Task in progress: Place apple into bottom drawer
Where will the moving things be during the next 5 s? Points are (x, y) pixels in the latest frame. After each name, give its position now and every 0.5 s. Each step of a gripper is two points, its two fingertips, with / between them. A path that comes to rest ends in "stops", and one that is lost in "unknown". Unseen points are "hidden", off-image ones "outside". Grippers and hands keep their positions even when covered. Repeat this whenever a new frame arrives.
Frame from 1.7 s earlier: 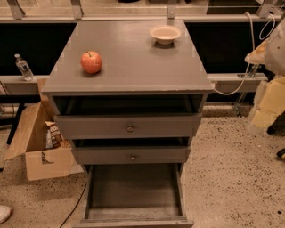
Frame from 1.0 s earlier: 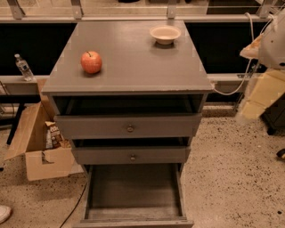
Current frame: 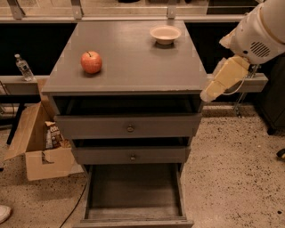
robot gripper: (204, 97)/(208, 83) (178, 85)/(185, 72) (160, 76)/(169, 64) (147, 68)/(157, 57) (131, 65)/(142, 53) (111, 66)/(122, 53) (98, 68)/(108, 54) (89, 71)/(98, 56) (84, 71)/(93, 56) (81, 71)/(89, 56) (77, 71)/(85, 55)

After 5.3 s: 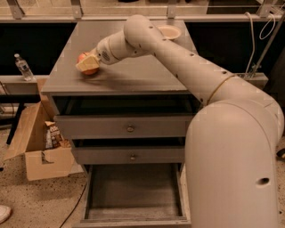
red apple: (88, 64) (88, 61) (98, 57) (108, 61) (115, 69) (130, 89) (143, 120) (143, 127) (144, 147) (143, 160) (142, 171)
robot gripper: (78, 67)/(83, 56) (78, 65)/(84, 53) (90, 63)/(96, 46) (100, 68)/(106, 48) (106, 77)/(112, 55) (120, 97)/(128, 75) (133, 128)/(144, 107) (133, 135)/(144, 114) (135, 154)/(144, 134) (136, 167)/(145, 149) (134, 177)/(143, 161)

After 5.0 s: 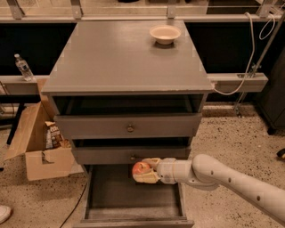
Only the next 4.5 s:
red apple: (142, 171) (143, 173) (145, 180) (145, 188) (145, 192) (144, 194) (142, 194) (148, 204) (156, 206) (161, 208)
robot gripper: (134, 177)/(143, 161) (135, 179)/(144, 163) (138, 186)/(147, 171) (138, 193)/(148, 179) (138, 196)/(148, 184) (137, 197)/(147, 186) (136, 197)/(146, 186) (135, 202)/(154, 183) (144, 202)/(165, 182) (150, 202)/(173, 182)

